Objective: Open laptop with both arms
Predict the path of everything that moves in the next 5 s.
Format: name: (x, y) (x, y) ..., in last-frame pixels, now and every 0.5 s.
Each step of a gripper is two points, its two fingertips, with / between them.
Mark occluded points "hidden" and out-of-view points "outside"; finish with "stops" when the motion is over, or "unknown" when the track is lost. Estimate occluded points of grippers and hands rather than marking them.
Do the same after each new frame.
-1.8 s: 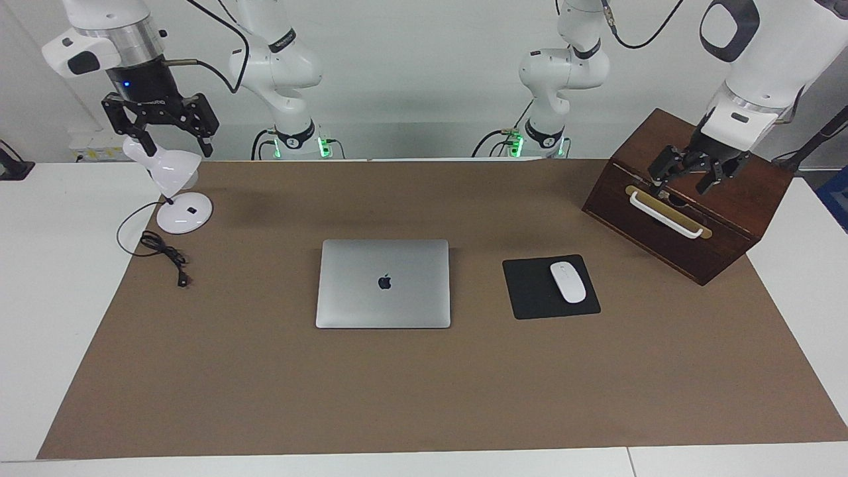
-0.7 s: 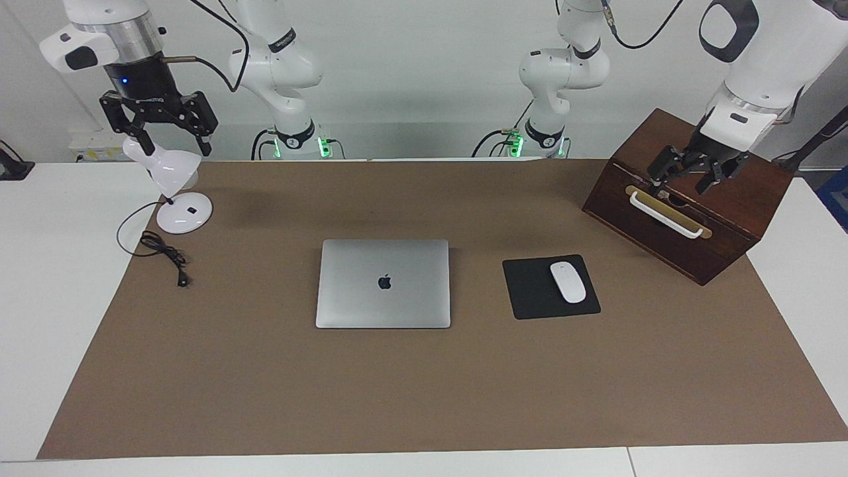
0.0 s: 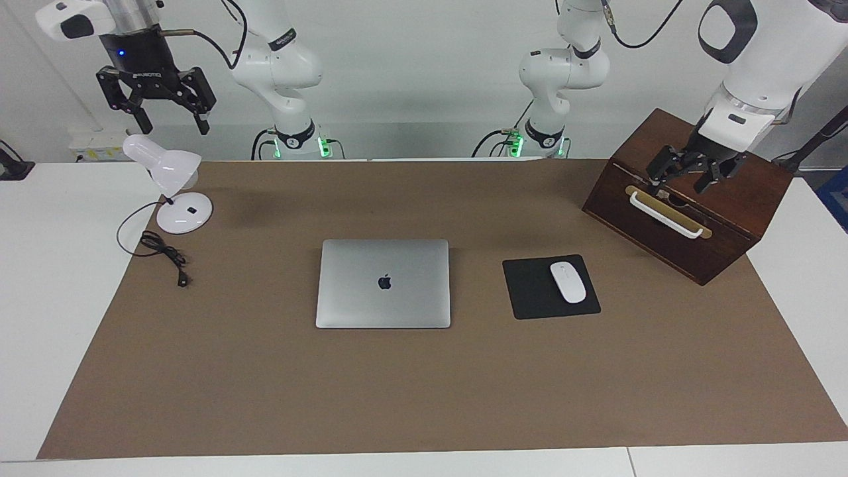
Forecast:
robot's left gripper: (654, 192)/(696, 190) (654, 191)/(696, 189) (665, 197)/(683, 195) (686, 201)/(686, 201) (696, 217)/(696, 217) (670, 233)/(670, 233) (615, 234)/(615, 234) (557, 234)/(558, 234) (505, 241)/(505, 241) (476, 242)/(476, 243) (465, 249)/(465, 249)
robot's right gripper: (149, 131)/(203, 132) (147, 131)/(200, 133) (149, 132)/(203, 133) (149, 132)/(203, 133) (157, 146)/(210, 146) (161, 175)/(214, 173) (173, 204)/(226, 199) (241, 239)/(285, 229) (310, 237)/(343, 233) (317, 227)/(348, 226) (332, 224)/(361, 225)

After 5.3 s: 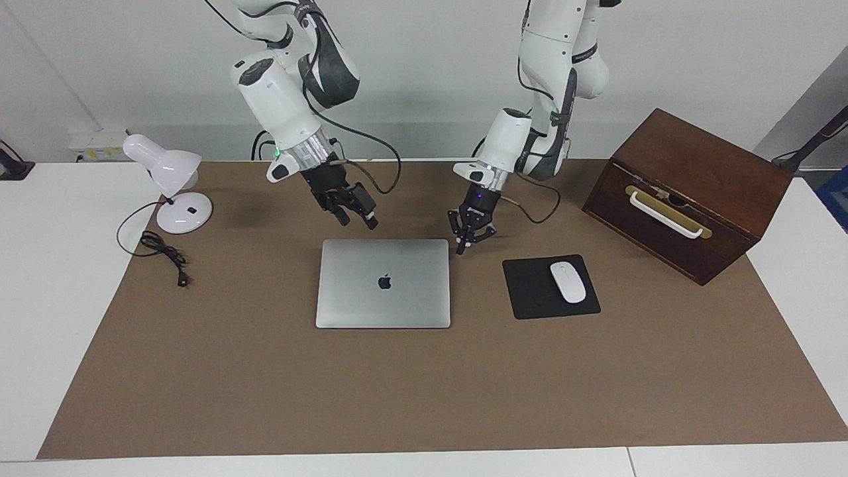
robot's right gripper: (346, 224)/(372, 228) (367, 223)/(387, 229) (376, 219)/(392, 227) (373, 218)/(388, 228) (371, 223)/(387, 233) (369, 231)/(385, 241) (367, 240)/(382, 250) (368, 243)/(381, 254) (374, 249)/(386, 259) (381, 254)/(394, 263) (378, 268)/(390, 277)

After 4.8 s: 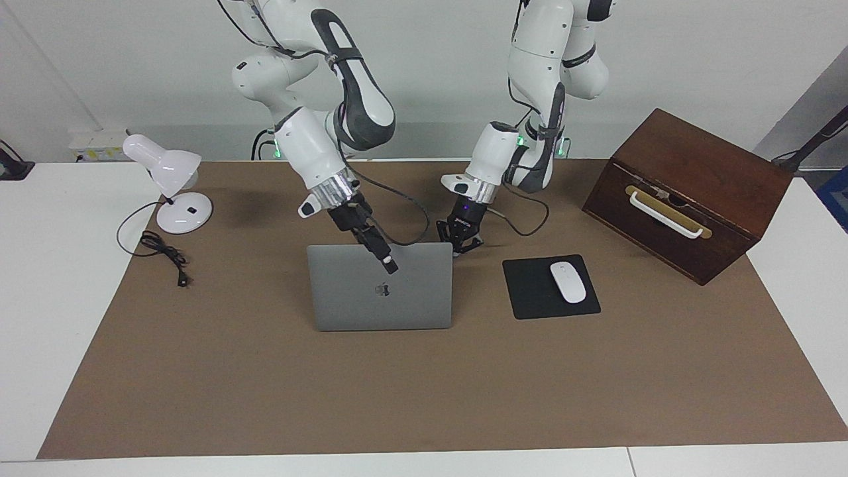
robot's right gripper: (381, 262)/(393, 271) (375, 279)/(387, 289) (368, 292)/(380, 302) (365, 306)/(377, 318) (360, 319)/(372, 331) (370, 313)/(383, 325) (376, 283)/(388, 297) (356, 247)/(372, 259) (294, 220)/(319, 229) (223, 206)/(263, 210) (154, 171)/(205, 170)

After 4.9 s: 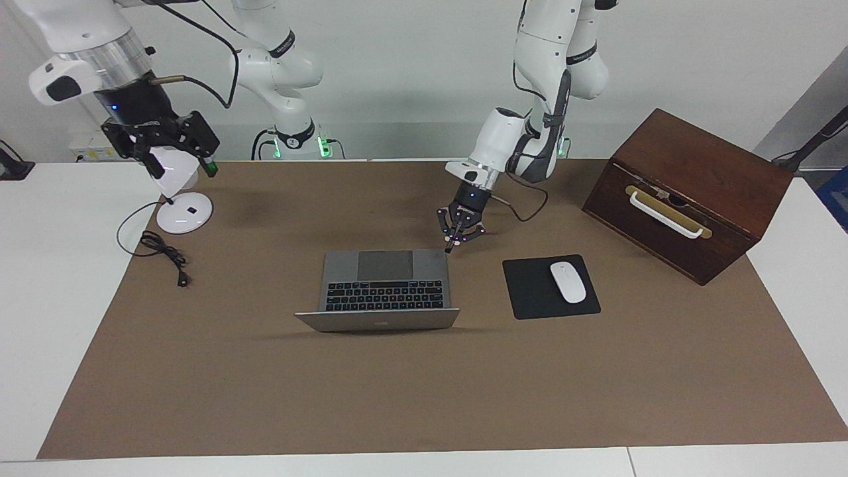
robot's left gripper: (447, 253)/(448, 253) (455, 248)/(455, 248) (466, 240)/(466, 240) (507, 219)/(509, 219) (562, 202)/(596, 199) (627, 206)/(659, 196) (659, 204)/(691, 192) (642, 199)/(682, 191) (636, 196)/(676, 191) (648, 194)/(693, 195) (651, 199)/(695, 197)
robot's right gripper: (165, 179)/(215, 177) (126, 160)/(182, 162) (136, 152)/(190, 154) (160, 150)/(210, 151) (169, 142)/(219, 142) stops

